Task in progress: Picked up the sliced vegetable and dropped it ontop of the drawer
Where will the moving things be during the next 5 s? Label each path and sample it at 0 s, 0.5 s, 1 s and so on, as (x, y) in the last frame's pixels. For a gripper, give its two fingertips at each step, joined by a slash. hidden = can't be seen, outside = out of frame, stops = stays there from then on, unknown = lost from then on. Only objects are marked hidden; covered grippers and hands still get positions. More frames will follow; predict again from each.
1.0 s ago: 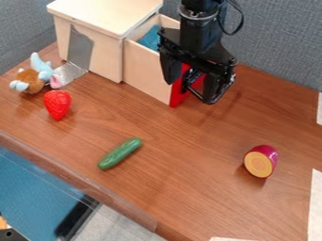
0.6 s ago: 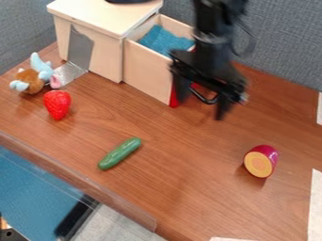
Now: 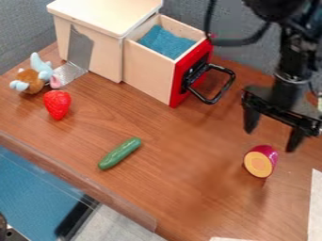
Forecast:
purple and yellow sliced vegetable: (261, 161) (262, 161) (269, 163) (271, 153) (268, 99) (206, 34) (152, 0) (122, 0) (105, 0) stops
black robot gripper: (248, 133)/(289, 151) (249, 143)/(287, 164) (250, 156)/(286, 178) (249, 150)/(284, 173) (245, 96)/(283, 118) (186, 35)/(221, 50) (135, 0)/(166, 4) (105, 1)/(134, 7) (89, 4)/(118, 9) outside outside

